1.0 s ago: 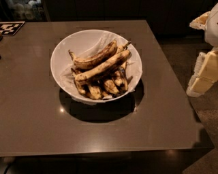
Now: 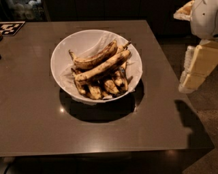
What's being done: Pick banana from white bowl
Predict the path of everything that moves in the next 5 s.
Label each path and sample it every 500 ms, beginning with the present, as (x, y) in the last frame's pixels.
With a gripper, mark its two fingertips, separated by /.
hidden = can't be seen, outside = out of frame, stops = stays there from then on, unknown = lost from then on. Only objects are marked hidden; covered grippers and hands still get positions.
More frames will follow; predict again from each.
robot gripper: (185, 91)/(174, 16) (173, 91)/(150, 15) (171, 89)/(143, 10) (158, 89)/(128, 10) (144, 91)/(113, 18) (132, 91)/(105, 32) (119, 86)/(98, 44) (113, 83)/(97, 49) (110, 83)/(95, 53) (111, 87)/(96, 59) (111, 89)/(97, 63)

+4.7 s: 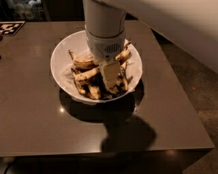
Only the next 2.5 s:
overripe banana: (103, 69) (103, 69) (104, 69) (104, 70) (108, 71) (111, 73)
robot gripper: (111, 88)/(96, 61) (110, 89)/(97, 63) (109, 86)/(98, 65) (108, 82)/(100, 66) (111, 82)/(104, 67) (116, 84)/(108, 67)

